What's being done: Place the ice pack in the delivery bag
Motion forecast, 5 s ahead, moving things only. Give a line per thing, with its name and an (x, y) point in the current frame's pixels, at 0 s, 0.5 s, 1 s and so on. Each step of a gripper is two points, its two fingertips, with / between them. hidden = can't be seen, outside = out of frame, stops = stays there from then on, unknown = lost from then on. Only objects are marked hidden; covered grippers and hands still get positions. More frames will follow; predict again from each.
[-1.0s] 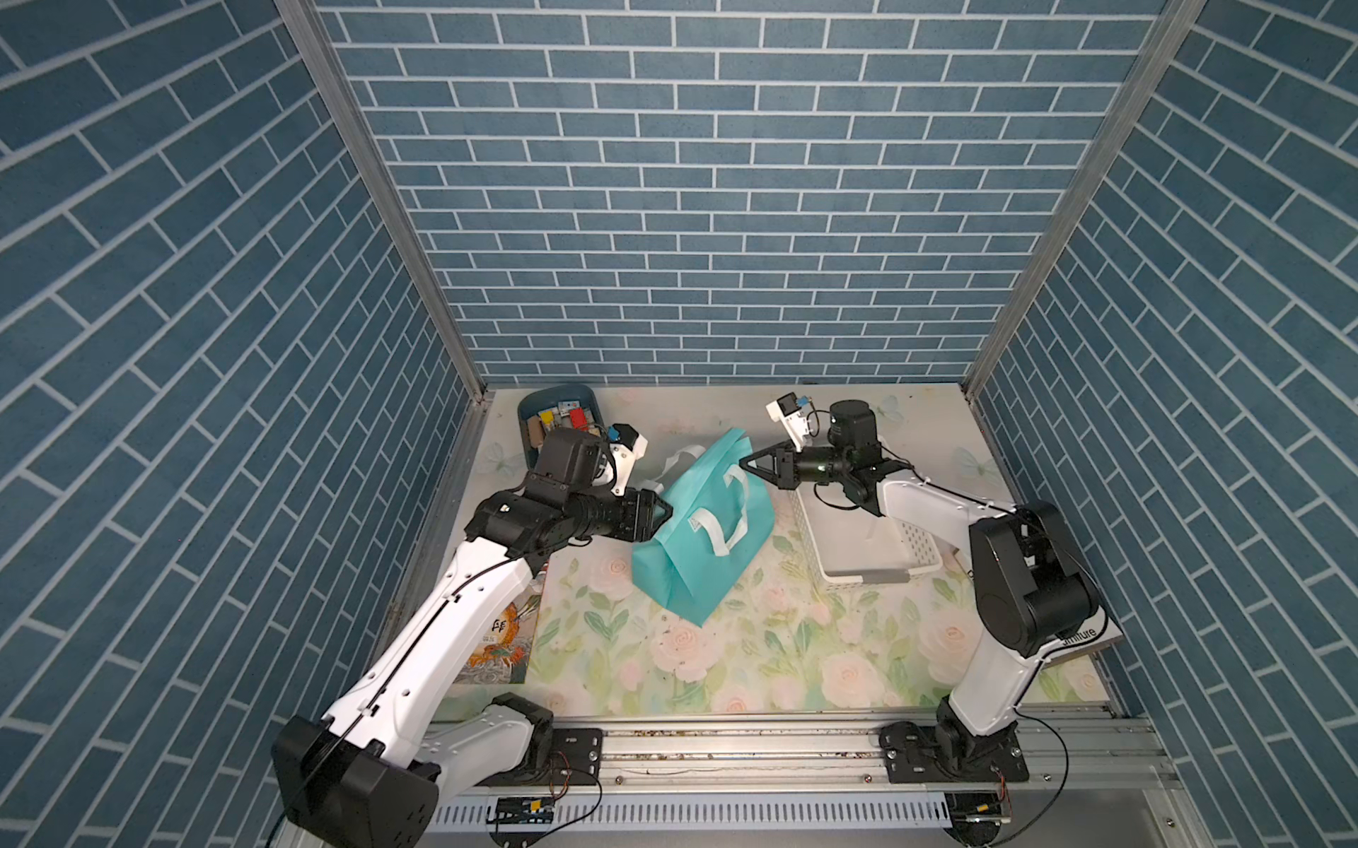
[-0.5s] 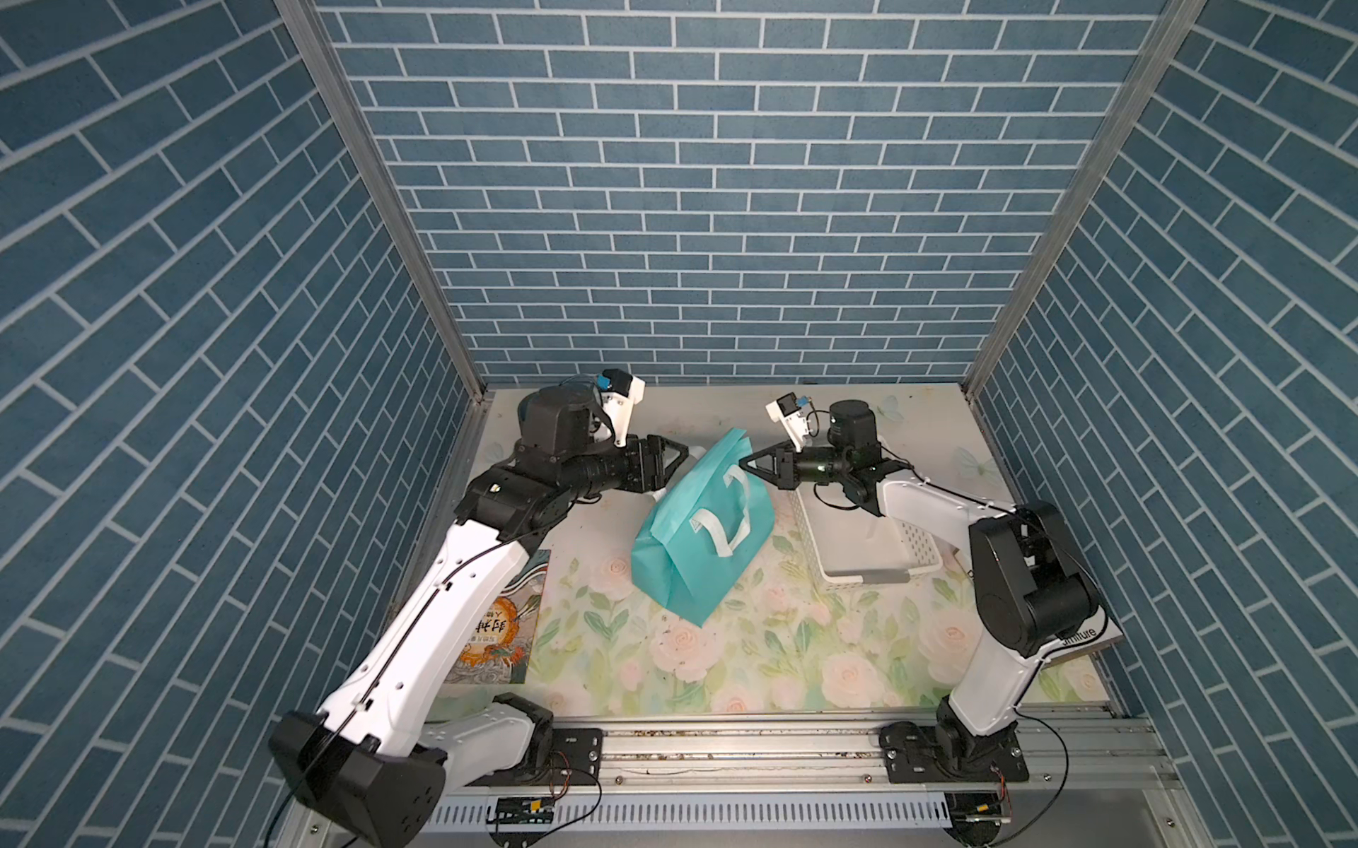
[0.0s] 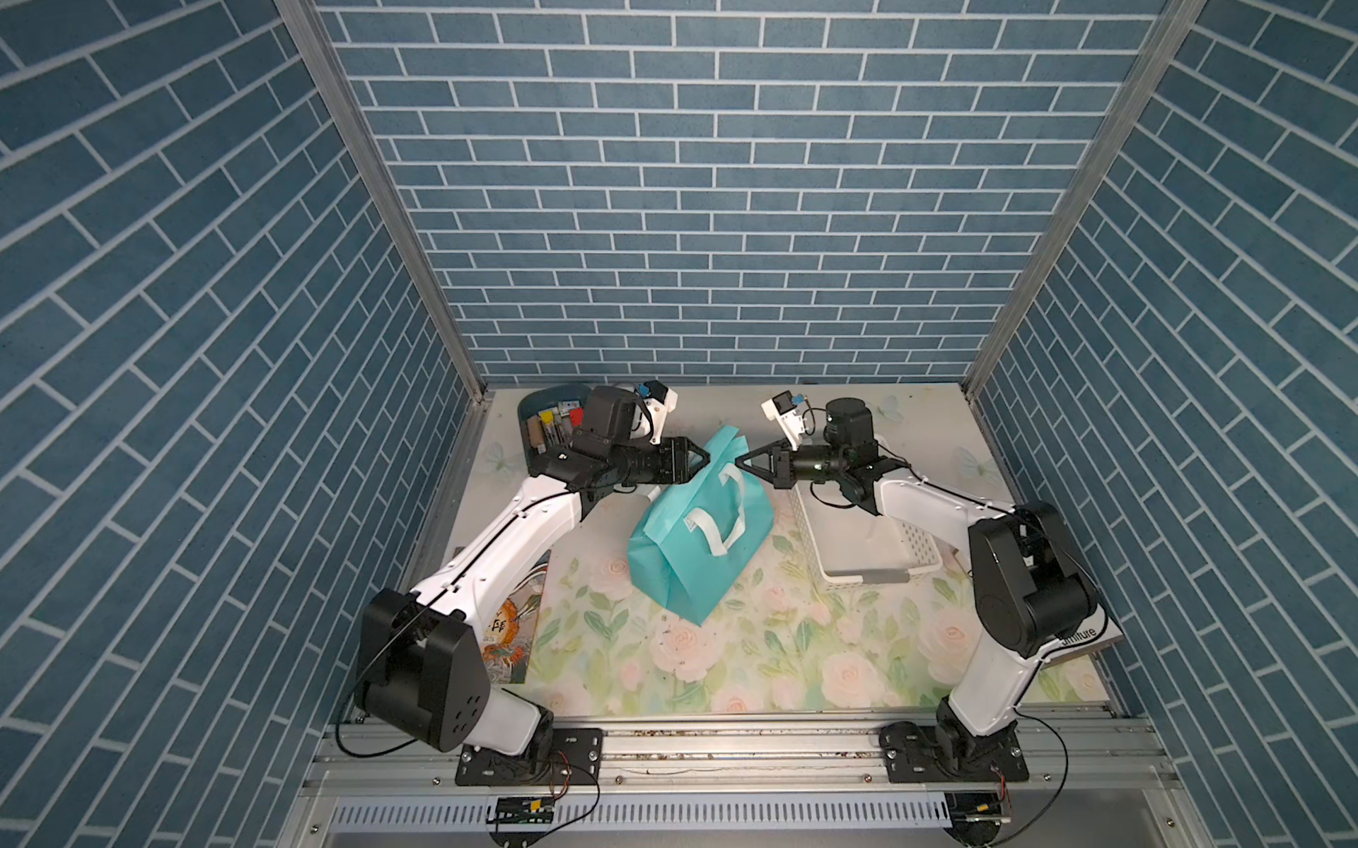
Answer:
robot's left gripper: (689, 459)/(709, 458) (702, 470)/(717, 470) (709, 474)/(720, 474) (710, 473)/(712, 473) (696, 466)/(722, 466) (717, 447)/(727, 446) (720, 449)/(722, 449) (724, 449)/(725, 449) (712, 447)/(729, 446) (677, 452)/(721, 453) (677, 495)/(708, 497)

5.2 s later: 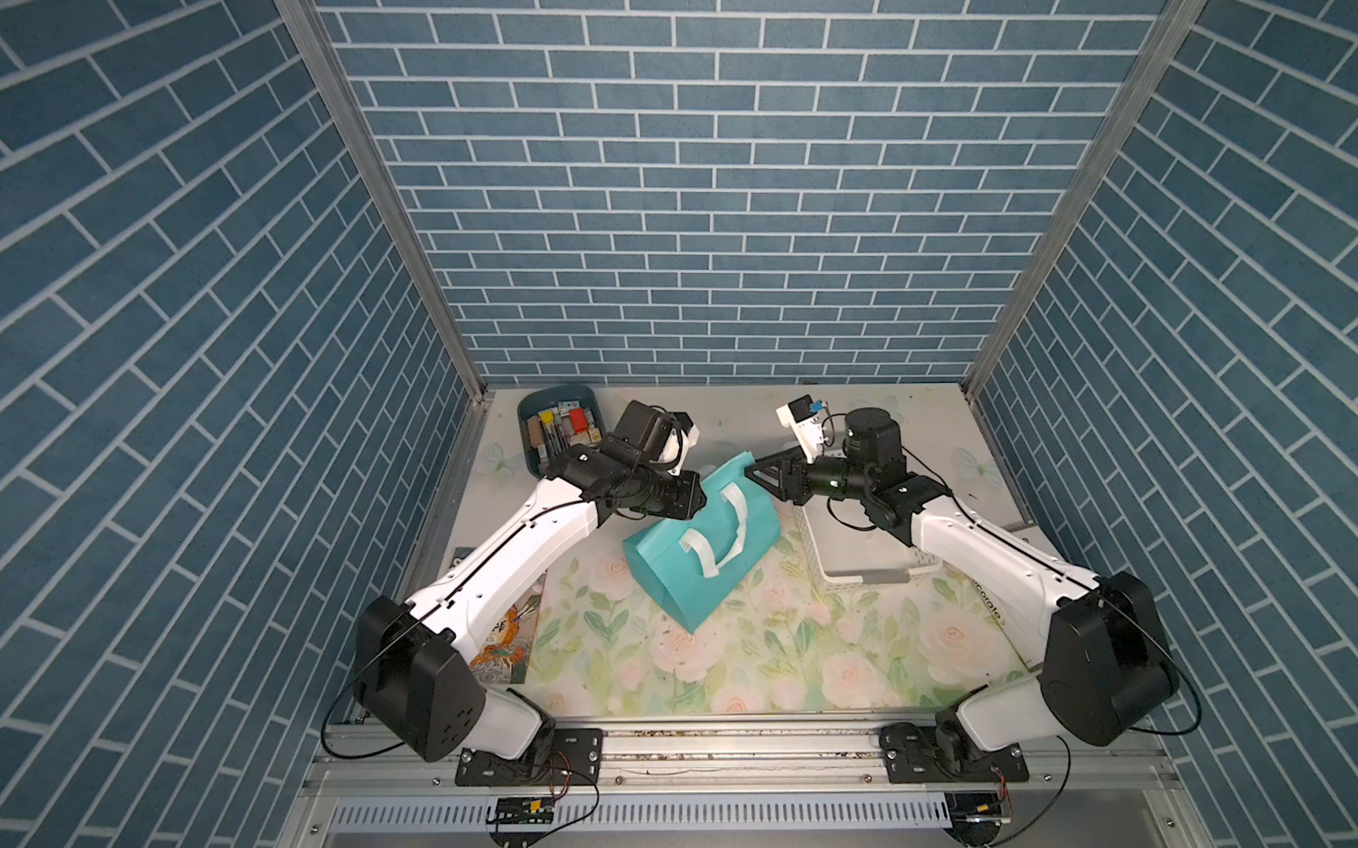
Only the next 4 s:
teal delivery bag: (702, 541) (700, 528) (696, 496) stops
robot's left gripper: (695, 501)/(706, 502) (694, 483)/(696, 482) (691, 444)/(693, 443) (692, 457)/(705, 450) (684, 364)/(736, 341) (578, 377)/(638, 359) (512, 494)/(566, 472) (507, 521)/(559, 504) (510, 512)/(563, 500)
robot's right gripper: (744, 472)/(754, 465) (770, 476)/(792, 464) (803, 465)/(834, 455) (830, 465)/(869, 459) (828, 461)/(879, 453) (884, 449)/(945, 457) (921, 477)/(979, 491) (906, 501)/(961, 509) (892, 496)/(946, 497)

